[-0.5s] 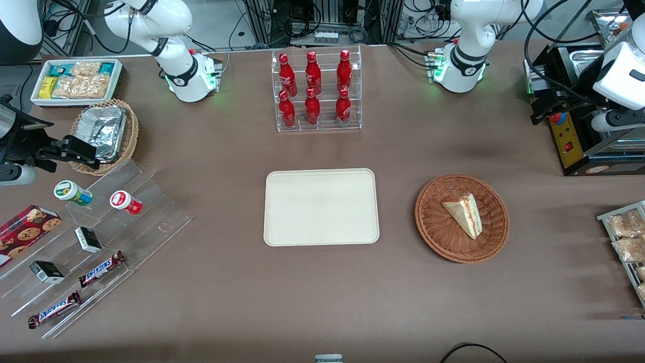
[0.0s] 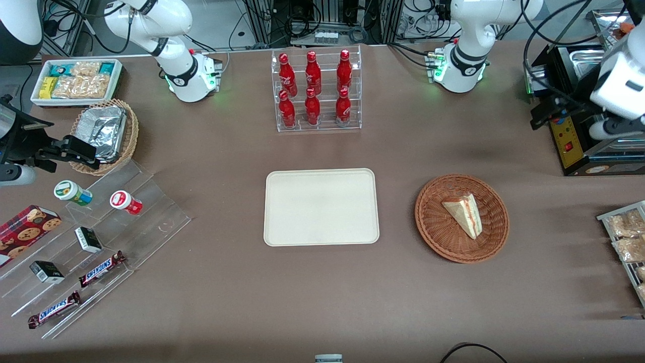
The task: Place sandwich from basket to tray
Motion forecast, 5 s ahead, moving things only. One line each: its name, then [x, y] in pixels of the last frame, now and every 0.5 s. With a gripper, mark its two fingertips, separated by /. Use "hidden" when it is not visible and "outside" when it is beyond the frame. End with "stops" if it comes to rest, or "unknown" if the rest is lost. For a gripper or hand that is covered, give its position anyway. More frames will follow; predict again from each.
triangular sandwich: [465, 214] [465, 214] [465, 214] [465, 214] [465, 214] [452, 207] [433, 198] [371, 205] [338, 209] stops
gripper: [535, 125]/[576, 118] [507, 183]/[532, 162] [468, 207]/[483, 184] [462, 205]/[480, 185] [457, 212]/[473, 193] [466, 205]/[472, 199] [440, 175]/[444, 172] [360, 189]/[364, 188] [333, 194]/[337, 193] [331, 198]/[336, 197] [319, 200]/[343, 197]

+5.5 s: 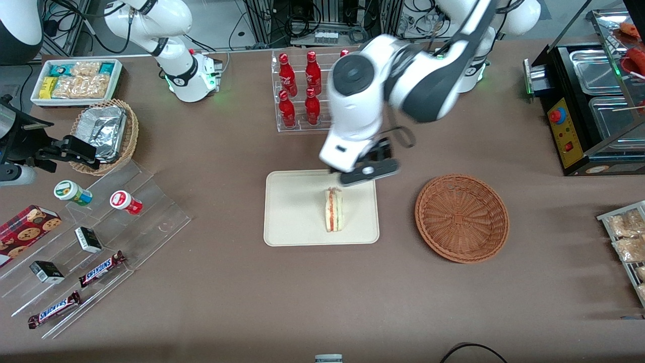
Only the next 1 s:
gripper: [345, 175]/[378, 166] [433, 165]/[471, 149] [518, 157]/[560, 146]

